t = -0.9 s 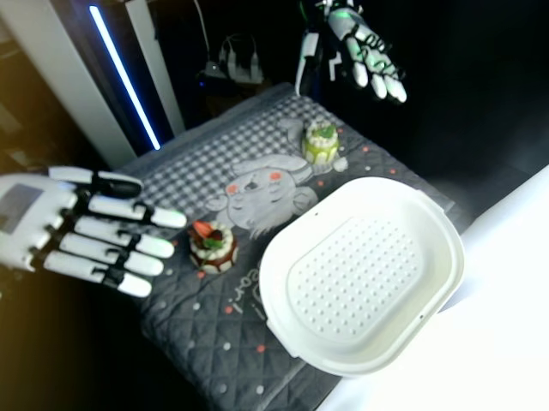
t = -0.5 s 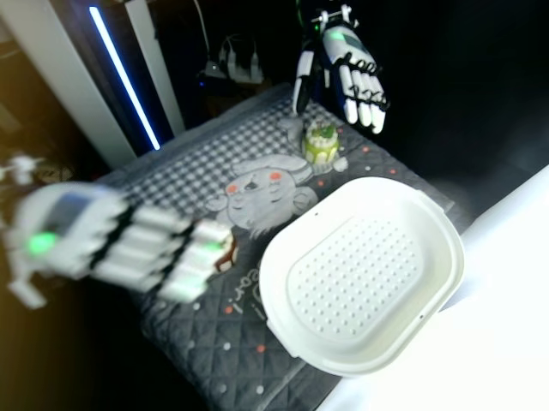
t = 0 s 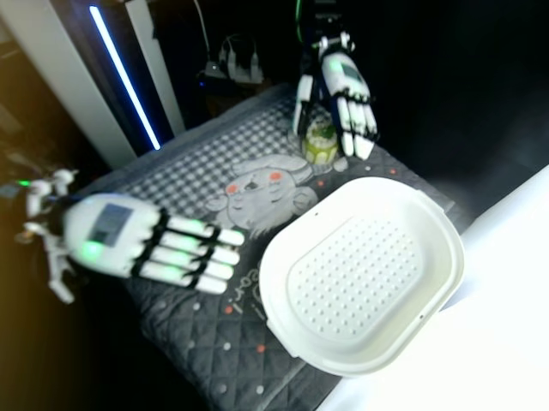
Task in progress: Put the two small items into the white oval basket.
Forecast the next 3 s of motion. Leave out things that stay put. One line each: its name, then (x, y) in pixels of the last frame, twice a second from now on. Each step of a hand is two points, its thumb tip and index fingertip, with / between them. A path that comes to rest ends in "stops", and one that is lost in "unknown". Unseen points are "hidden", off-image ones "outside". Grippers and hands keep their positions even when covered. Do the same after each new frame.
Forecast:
green toy cake: (320, 143) (323, 141) (341, 120) (377, 156) (390, 213) (396, 244) (395, 241)
chocolate strawberry toy cake: (212, 247) (207, 245) (202, 242) hidden hidden hidden (314, 275)
left robot hand: (188, 235)/(243, 239) (187, 239)/(226, 247) (184, 233)/(228, 236) (268, 244)/(318, 233) (291, 247)/(357, 247) (275, 212)/(350, 216) (232, 158)/(305, 157)
right robot hand: (298, 137)/(349, 155) (302, 146)/(332, 157) (316, 129)/(342, 134) (352, 175)/(394, 174) (353, 192)/(435, 217) (353, 160)/(471, 186) (352, 98)/(487, 100)

